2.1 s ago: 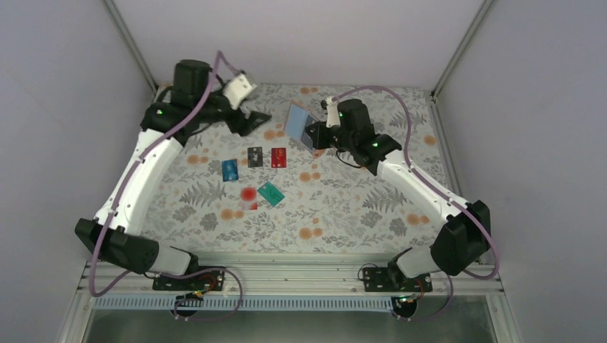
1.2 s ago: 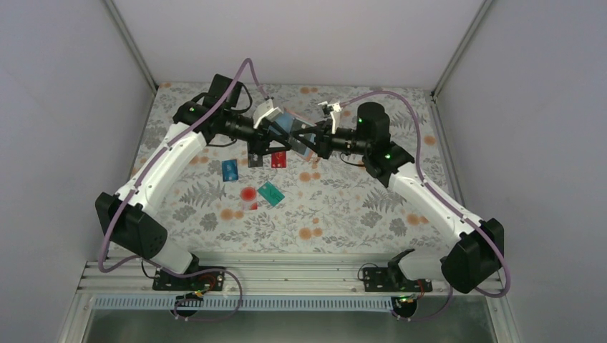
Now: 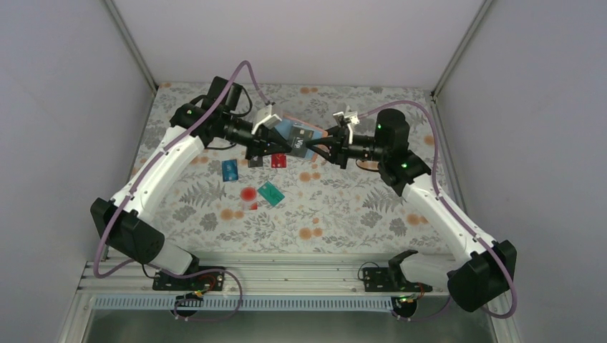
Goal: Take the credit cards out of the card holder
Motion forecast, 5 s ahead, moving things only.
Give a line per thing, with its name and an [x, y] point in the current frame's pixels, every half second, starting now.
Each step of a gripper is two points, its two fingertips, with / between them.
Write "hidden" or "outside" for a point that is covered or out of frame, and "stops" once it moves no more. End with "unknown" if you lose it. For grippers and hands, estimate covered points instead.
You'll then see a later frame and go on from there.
blue and pink card holder: [301, 138] [299, 143] [298, 145] [297, 146] [296, 147] [296, 149] [296, 150] [296, 150] [297, 150] [298, 152] [300, 154]
black credit card: [300, 142] [299, 147] [299, 149] [297, 149] [296, 151] [296, 152] [295, 154] [291, 154] [298, 157] [301, 159] [303, 160]
robot's right gripper: [307, 143]/[309, 139] [308, 148]/[308, 147] [308, 152]/[309, 149] [309, 153]/[310, 150] [310, 153]/[310, 151] [310, 155]/[311, 153] stops

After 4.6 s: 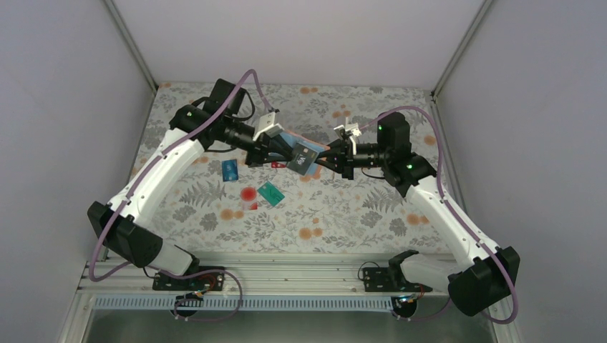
blue and pink card holder: [299, 153] [299, 154] [297, 151] [297, 152] [299, 152] [300, 152] [319, 132] [326, 126] [324, 128] [320, 133] [305, 147]
black credit card: [302, 159] [300, 159] [290, 153] [294, 157] [294, 156] [295, 156] [264, 134] [256, 145] [258, 154] stops
robot's left gripper: [292, 152]/[291, 158] [291, 156]/[291, 157] [279, 145]/[279, 146] [285, 152]/[284, 161] [286, 151]/[286, 158] [291, 153]/[291, 156] [259, 130]/[259, 131] [255, 149]/[255, 149] [254, 151]/[255, 151] [245, 148]/[256, 148] [236, 112]/[251, 125]
robot's right gripper: [312, 157]/[312, 156] [312, 158]/[312, 157] [312, 158]/[312, 156] [312, 158]/[312, 156] [312, 158]/[313, 156] [313, 158]/[313, 156] [330, 138]/[331, 137] [339, 134]/[340, 134] [337, 136]/[338, 135] [334, 140]/[335, 139] [322, 149]/[322, 148]

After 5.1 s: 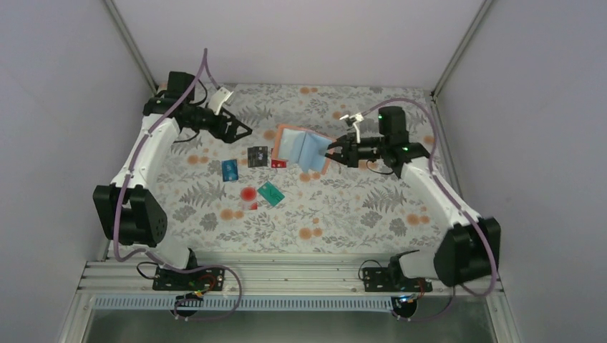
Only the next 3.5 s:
blue and pink card holder: [303, 150] [308, 186] [314, 186] stops
robot's left gripper: [234, 118]/[251, 131] [225, 123]/[245, 138] [200, 118]/[225, 131] [196, 158]/[222, 167] [187, 143]/[216, 150] [193, 145]/[222, 153] stops
robot's right gripper: [319, 152]/[320, 151] [317, 182]/[329, 182] [380, 108]/[410, 113] [397, 152]/[423, 163] [391, 150]/[418, 157] [382, 147]/[410, 149] [381, 146]/[408, 147] [373, 145]/[400, 143]

